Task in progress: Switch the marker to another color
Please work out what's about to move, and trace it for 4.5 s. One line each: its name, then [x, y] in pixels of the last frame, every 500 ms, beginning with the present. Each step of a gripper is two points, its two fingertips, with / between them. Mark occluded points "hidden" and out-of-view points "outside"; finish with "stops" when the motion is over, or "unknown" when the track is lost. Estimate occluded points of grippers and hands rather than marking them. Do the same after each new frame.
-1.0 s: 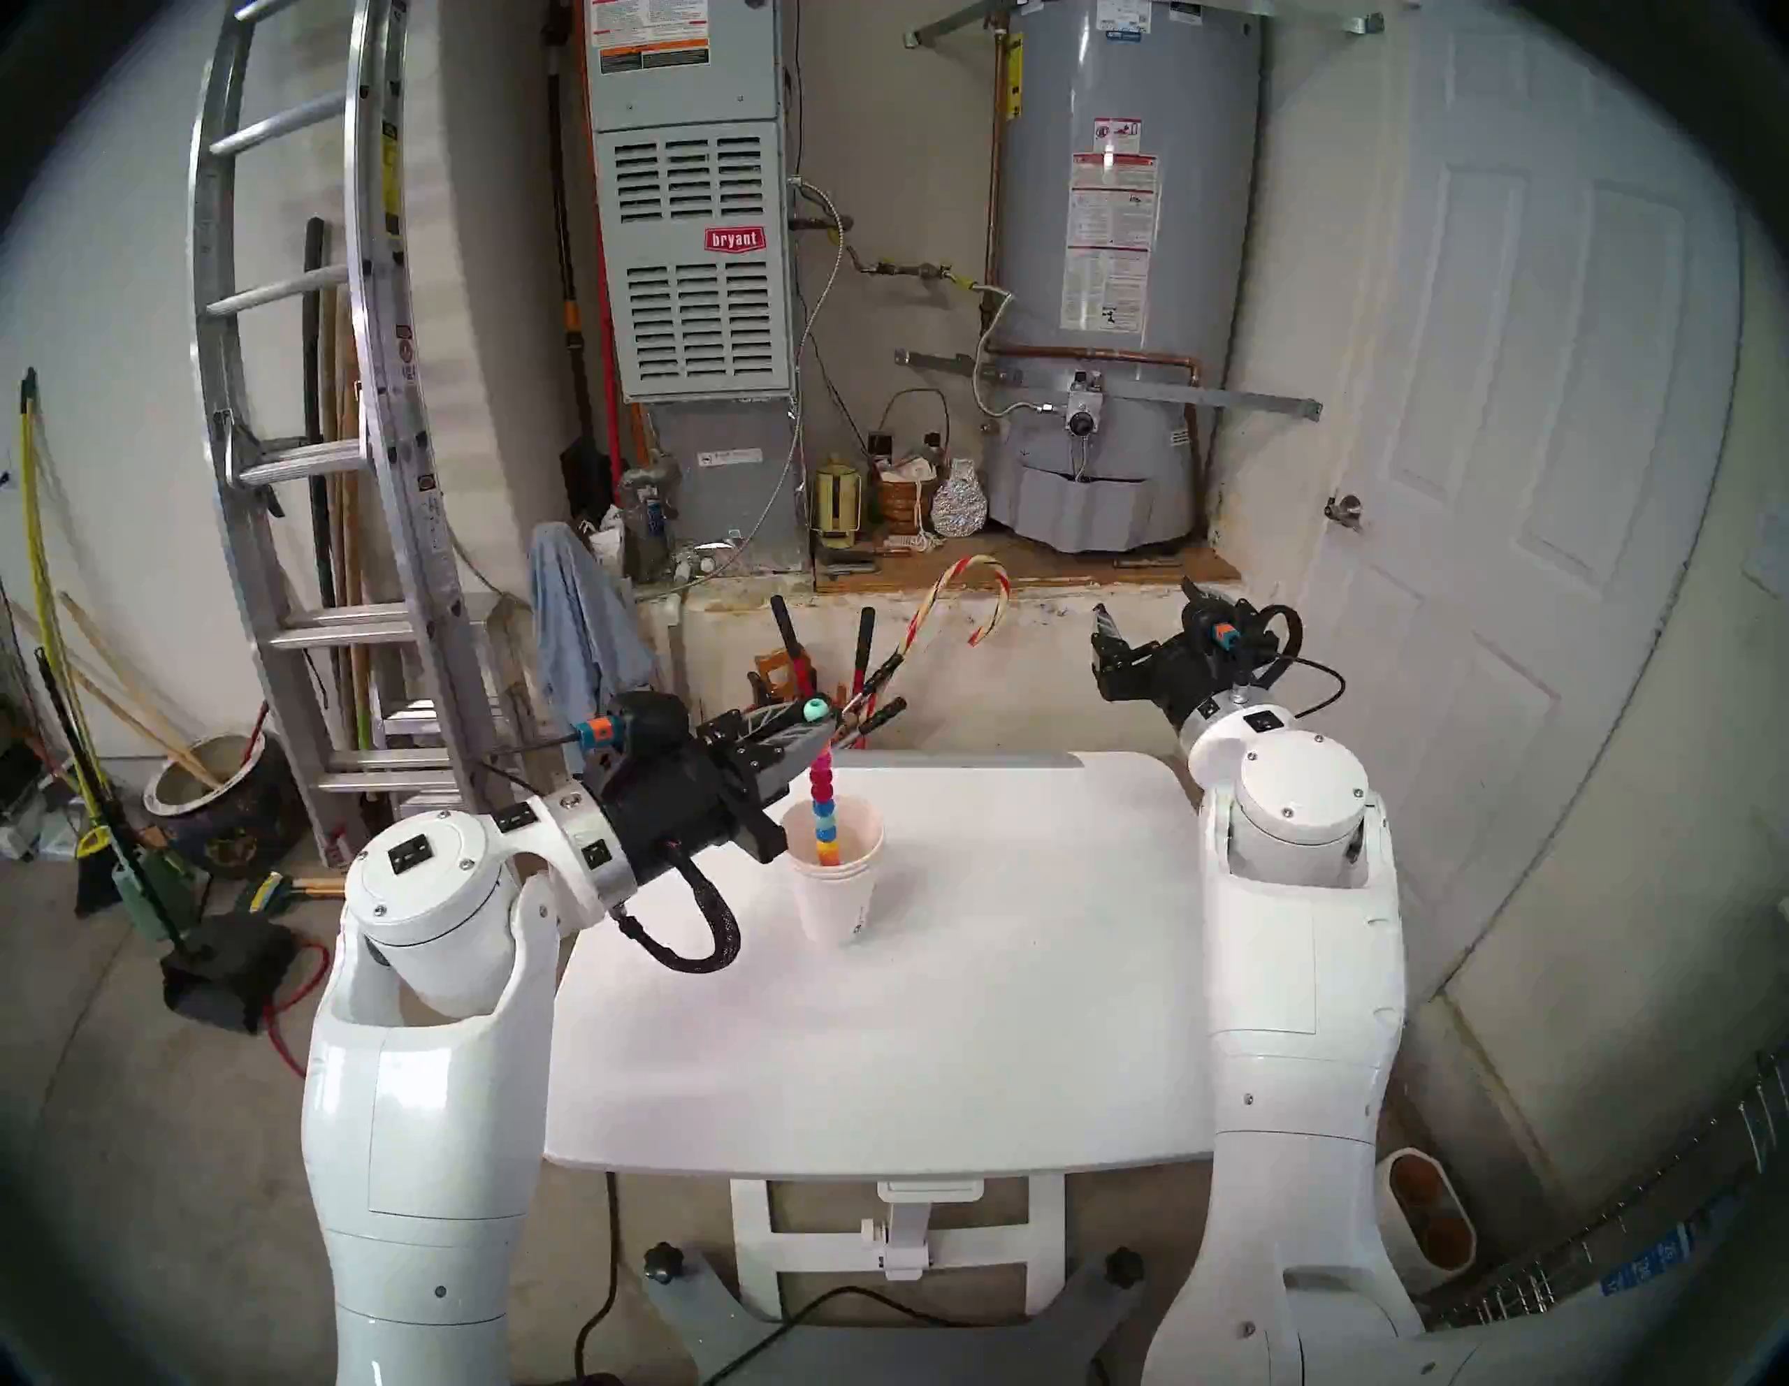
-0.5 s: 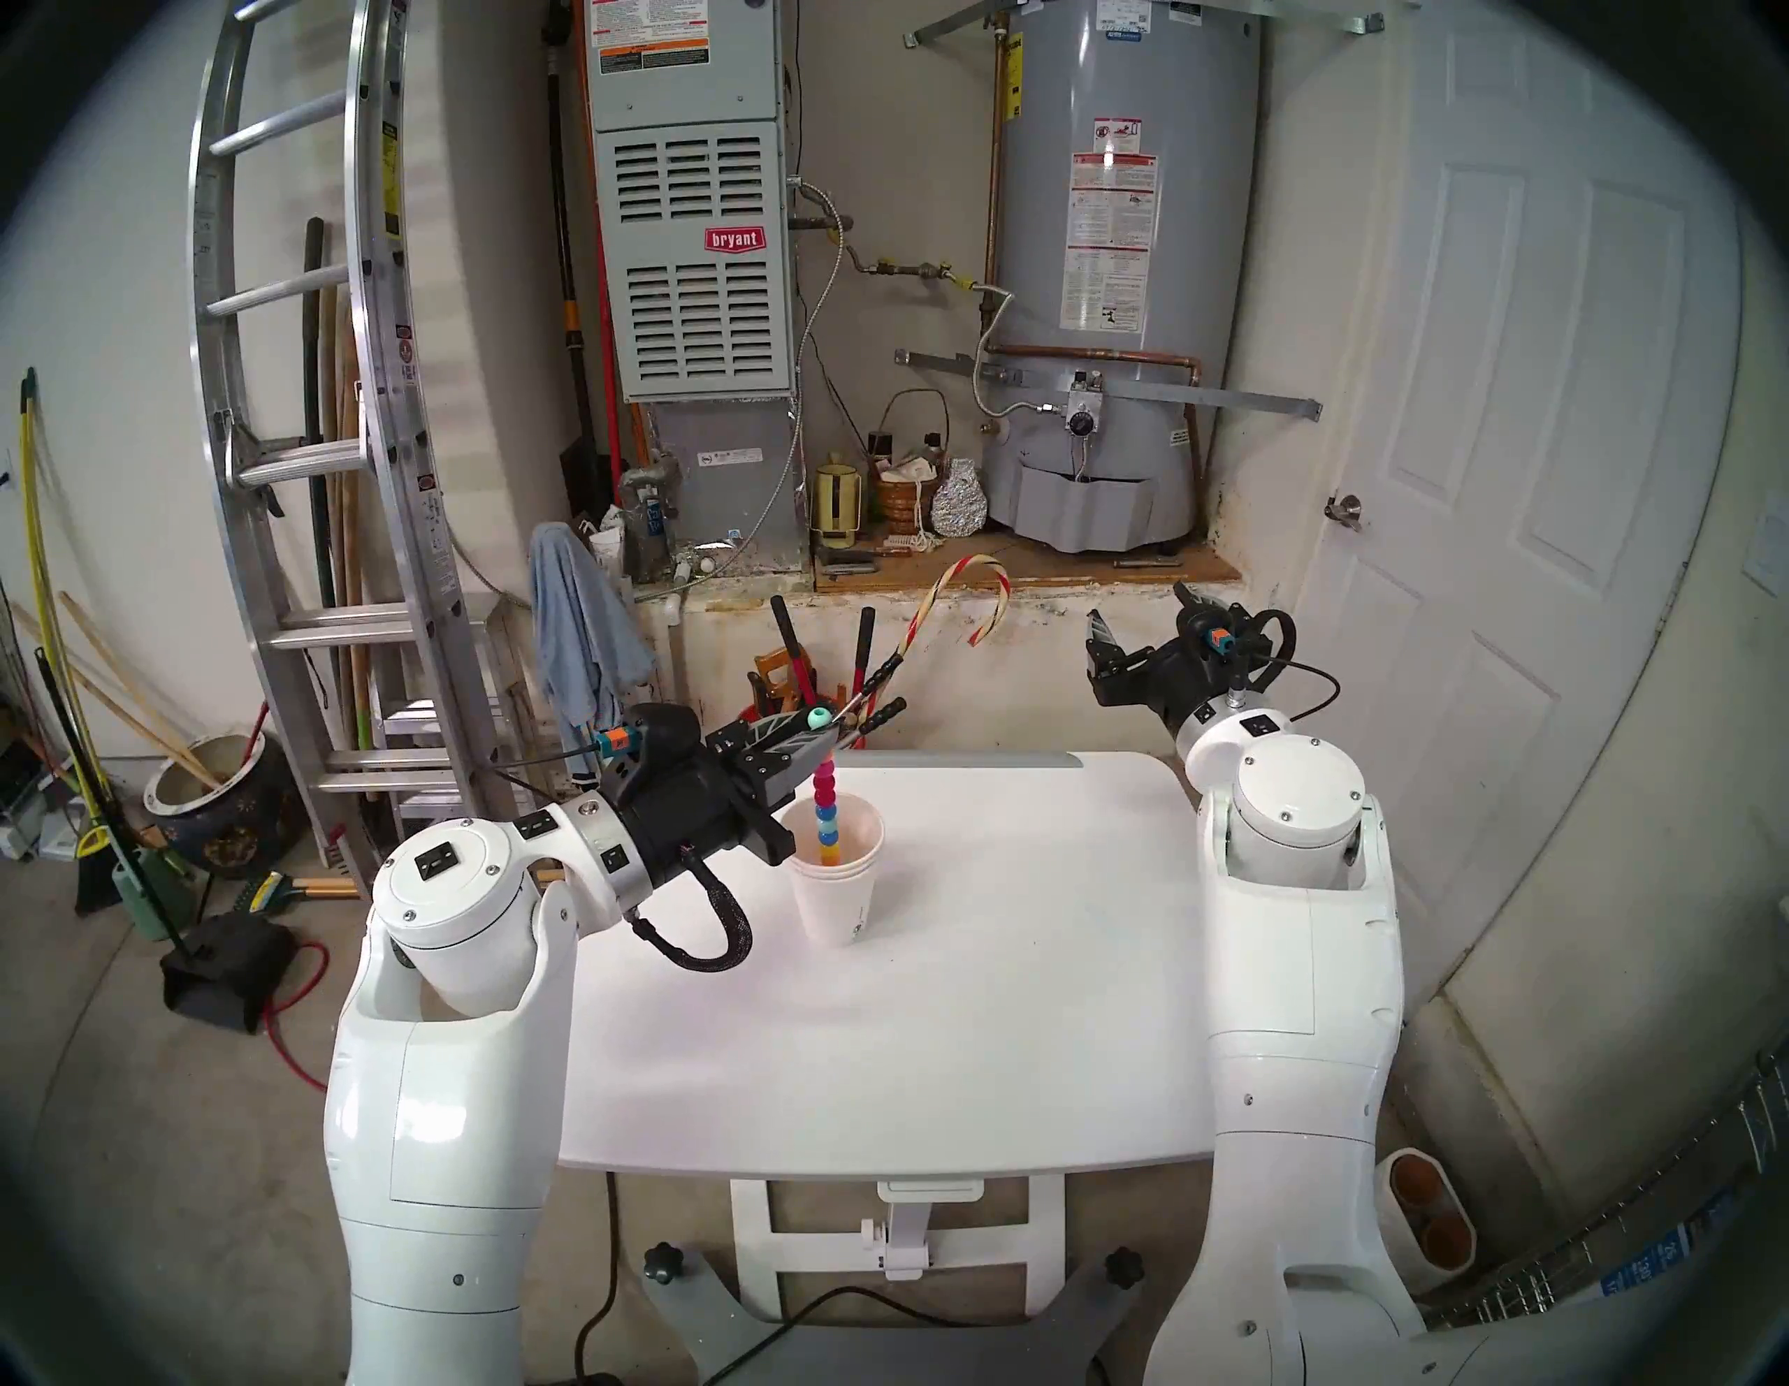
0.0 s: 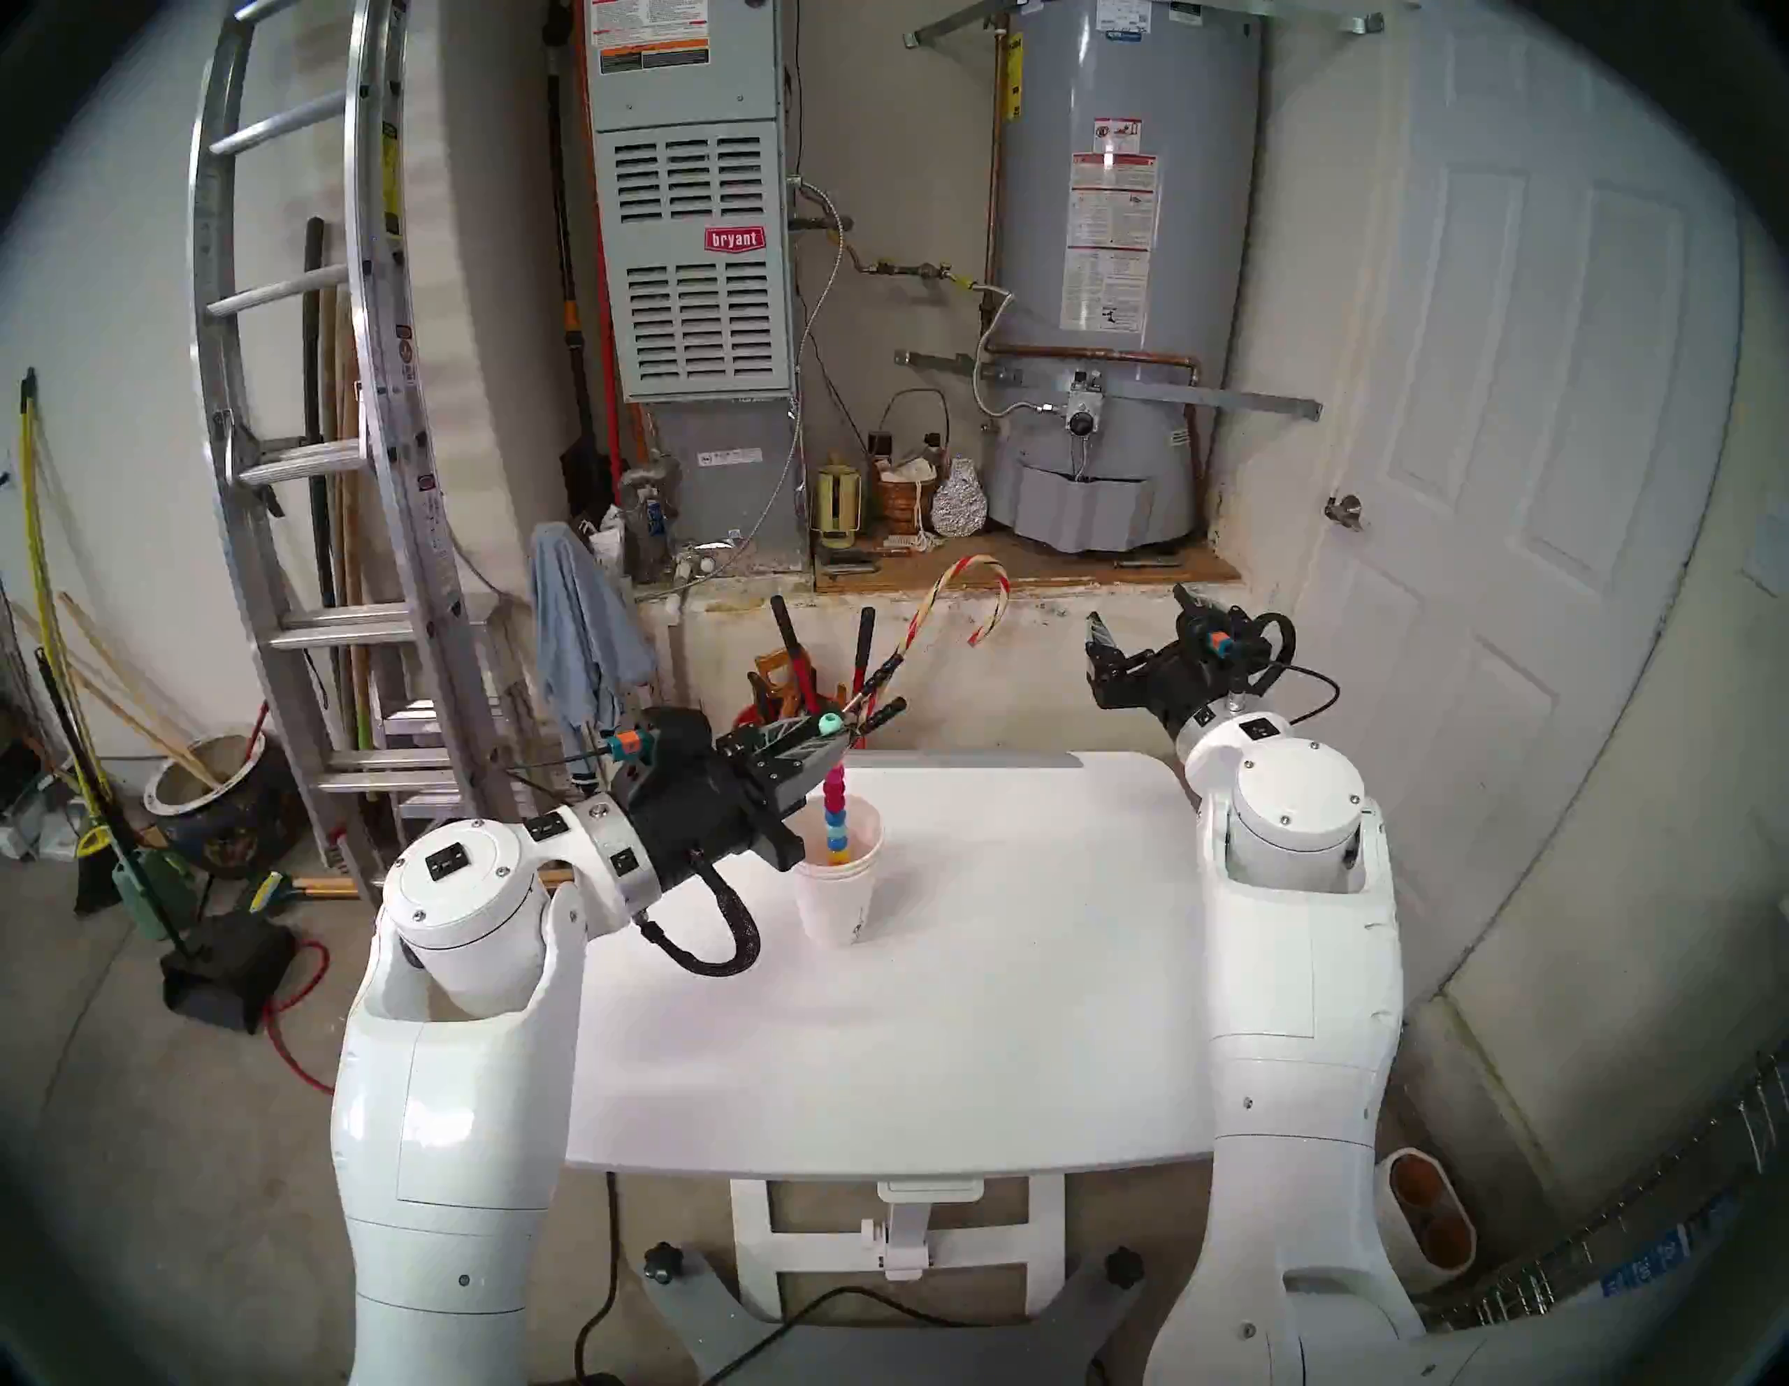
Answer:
multicolored stackable marker: [836, 810] [839, 816] [829, 827] [788, 835] stops
robot's left gripper: [839, 721]/[850, 729] [839, 722]/[859, 737] [836, 731]/[858, 747] [817, 734]/[855, 761] [796, 711]/[844, 744] [691, 615]/[760, 646] [648, 562]/[730, 579] [598, 544]/[685, 551] stops
robot's right gripper: [1177, 591]/[1096, 612] [1178, 592]/[1097, 612] [1178, 592]/[1097, 612] [1179, 591]/[1098, 612] [1178, 591]/[1097, 612] [1183, 582]/[1100, 601] [1184, 570]/[1101, 578] [1205, 578]/[1120, 580] stops

